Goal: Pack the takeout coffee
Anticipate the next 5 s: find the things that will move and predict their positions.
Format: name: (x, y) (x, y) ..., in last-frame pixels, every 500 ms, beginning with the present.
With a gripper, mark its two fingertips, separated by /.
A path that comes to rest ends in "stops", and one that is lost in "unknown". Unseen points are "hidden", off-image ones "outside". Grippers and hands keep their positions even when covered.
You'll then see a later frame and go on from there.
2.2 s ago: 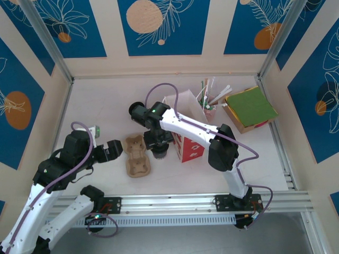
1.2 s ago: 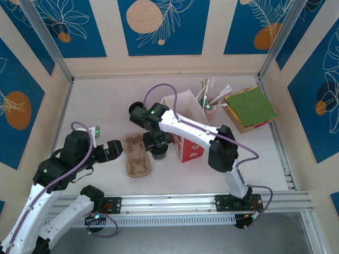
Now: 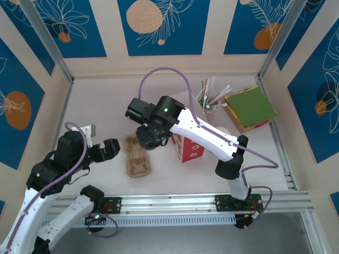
black lidded coffee cup: (149, 141) (161, 136) (174, 135) (186, 127) (194, 117) (188, 114) (188, 116) (187, 121) (185, 122) stops
robot's left gripper: (97, 146)/(117, 142) (98, 144)/(118, 140) (105, 140)/(123, 136) (112, 138)/(130, 133) (118, 138)/(136, 134) (128, 138)/(146, 135) (129, 136)/(147, 133) (130, 135)/(149, 135) stops
robot's right gripper: (146, 140)/(161, 134) (158, 135)/(174, 129) (173, 136)/(190, 130) (192, 129)/(208, 125) (199, 116)/(215, 115) (187, 112)/(202, 110) (186, 114)/(201, 112) (184, 119)/(198, 118) (180, 119)/(194, 117) (178, 119)/(193, 117) (181, 123)/(195, 120)

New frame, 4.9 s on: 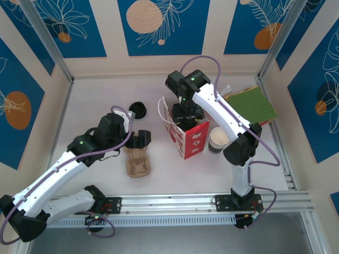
robot's right gripper: (181, 122)/(195, 119) (183, 127)/(197, 123) (182, 126)/(196, 122) (182, 127)/(195, 123) (182, 128)/(195, 123) (181, 128)/(194, 123) (181, 128)/(194, 124) (181, 128)/(194, 124) (182, 129)/(195, 125) (184, 132)/(197, 128) (184, 133)/(198, 129)

